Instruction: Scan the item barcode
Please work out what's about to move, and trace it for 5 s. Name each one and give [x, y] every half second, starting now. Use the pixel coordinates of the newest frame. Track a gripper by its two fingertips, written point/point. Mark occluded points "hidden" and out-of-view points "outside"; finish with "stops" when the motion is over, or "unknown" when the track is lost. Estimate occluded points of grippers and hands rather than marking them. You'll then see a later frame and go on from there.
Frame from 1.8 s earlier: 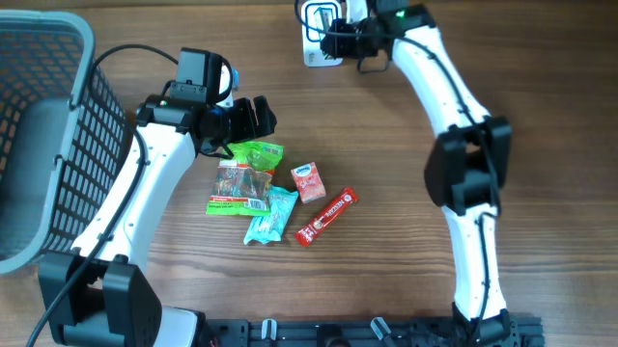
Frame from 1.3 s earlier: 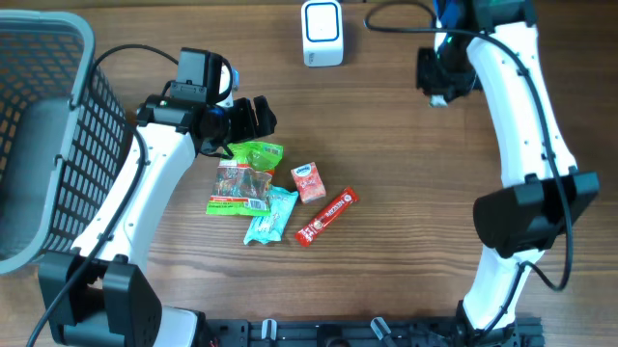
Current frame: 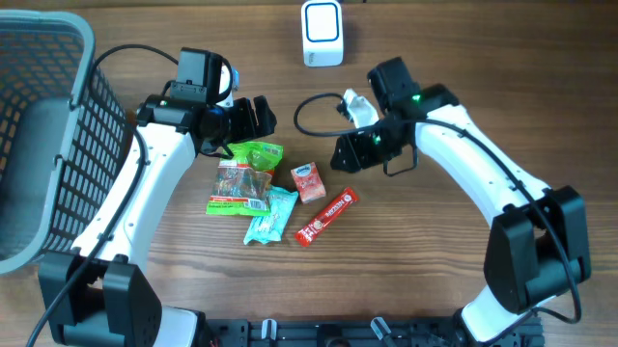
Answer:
small red tissue pack: [308, 182] [308, 182] [308, 182] [308, 182] [310, 182] [312, 183] [315, 183] [319, 185] [332, 166] [349, 144] [359, 147]
robot's left gripper: [230, 131]/[273, 119] [227, 127]/[270, 114] [208, 134]/[251, 118] [190, 141]/[232, 121] stops
robot's right gripper: [332, 165]/[348, 160] [313, 177]/[322, 174] [314, 178]/[325, 176] [313, 186]/[325, 185] [331, 182]/[344, 183] [332, 178]/[346, 171] [320, 176]/[330, 163] [326, 183]/[329, 179] [338, 169]/[338, 169] [357, 147]/[357, 147] [371, 152]/[371, 152]

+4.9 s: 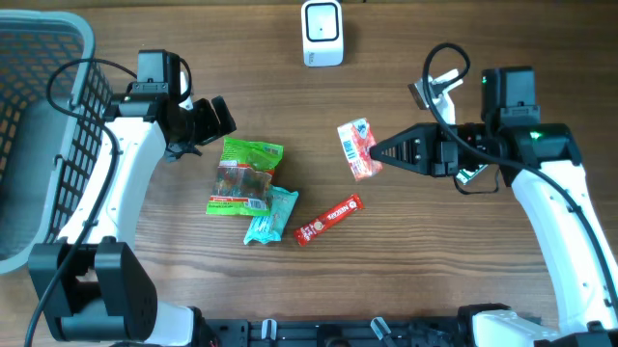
small red tissue pack: [359, 148] [364, 141] [436, 118] hidden hidden hidden hidden hidden [491, 179] [502, 196] [504, 200]
robot's right gripper: [370, 154]/[369, 154] [373, 148]/[373, 148] [444, 135]/[445, 135] [443, 22]/[444, 22] [360, 10]/[360, 10] [339, 9]/[339, 9] [342, 30]/[342, 30] [433, 102]/[433, 101] [473, 175]/[519, 179] [366, 144]/[409, 141] [329, 186]/[347, 181]

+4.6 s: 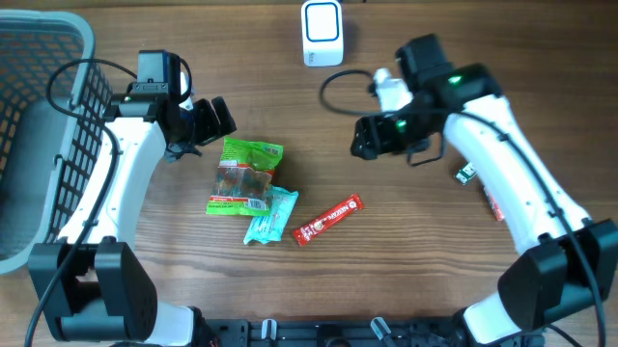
robot's right gripper: [351, 153]/[378, 149] [332, 187]/[346, 183] [369, 187]/[386, 184] [337, 207]/[352, 197] [366, 194]/[384, 187] [345, 203]/[364, 193] [350, 208]/[369, 197] [367, 199]/[367, 199] [344, 203]/[345, 203] [343, 216]/[345, 215] [372, 209]/[372, 208]

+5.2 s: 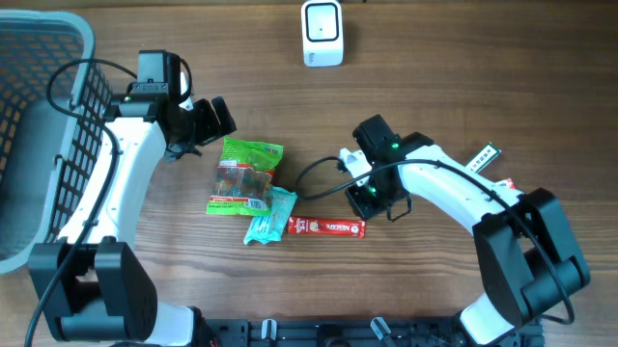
red Nescafe stick sachet: [326, 227] [327, 225] [381, 197] [383, 198] [383, 199] [382, 198] [373, 197] [368, 200] stops
robot's right gripper: [353, 213]/[355, 211] [340, 223]/[342, 222] [389, 202]/[390, 201] [378, 205]/[401, 199] [363, 186]/[377, 182] [381, 201]/[402, 192] [359, 198]/[378, 189] [356, 200]/[373, 193] [371, 204]/[385, 199] [370, 204]/[380, 200] [372, 200]/[377, 198]

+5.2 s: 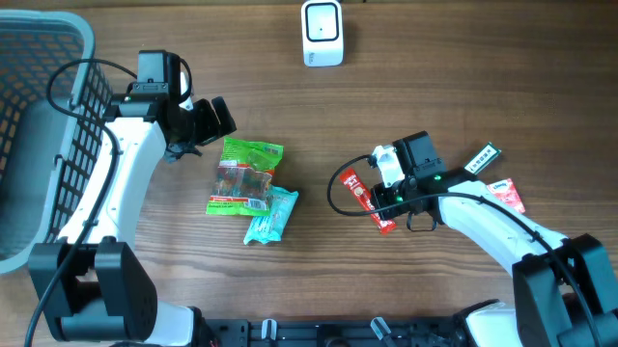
red Nescafe stick sachet: [368, 200] [368, 200] [368, 201] [367, 202] [367, 201] [367, 201] [361, 200] [337, 201] [320, 196] [310, 186] [297, 190]
robot's left gripper: [190, 142]/[231, 122] [190, 142]/[231, 122] [190, 142]/[231, 122] [190, 142]/[231, 122] [190, 142]/[231, 122] [190, 142]/[231, 122] [190, 142]/[231, 122] [190, 142]/[231, 122] [227, 146]/[257, 126] [298, 150]/[307, 147] [284, 153]/[284, 153]
robot's right gripper: [372, 201]/[377, 199] [371, 198]/[376, 196] [371, 206]/[381, 203] [374, 211]/[382, 208] [364, 206]/[378, 202] [369, 216]/[381, 210] [376, 217]/[387, 211] [344, 217]/[344, 217] [328, 217]/[328, 217] [311, 197]/[312, 197] [312, 189]/[323, 184]

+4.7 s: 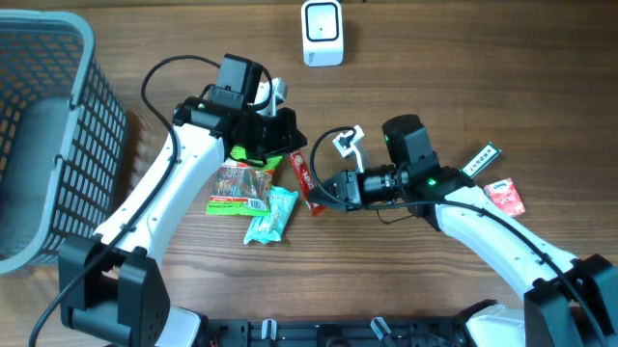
red Nescafe stick sachet: [306, 182] [296, 192] [292, 196] [292, 196] hidden hidden [309, 189] [341, 179] [353, 148] [396, 56] hidden
robot's left gripper: [304, 140]/[304, 140] [281, 151]/[281, 151] [278, 169]/[278, 169] [282, 171]/[282, 171] [290, 174]/[290, 174] [292, 173]/[295, 170] [235, 154]/[270, 131] [211, 139]/[253, 130] [176, 128]/[217, 109] [170, 129]/[211, 108] [170, 129]/[211, 108]
robot's right gripper: [308, 198]/[314, 196] [315, 174]/[328, 167] [298, 201]/[314, 179] [283, 204]/[298, 182] [306, 217]/[320, 198] [311, 212]/[312, 211] [327, 204]/[328, 203] [337, 204]/[337, 203] [349, 186]/[350, 185] [383, 53]/[384, 52] [330, 35]/[331, 35]

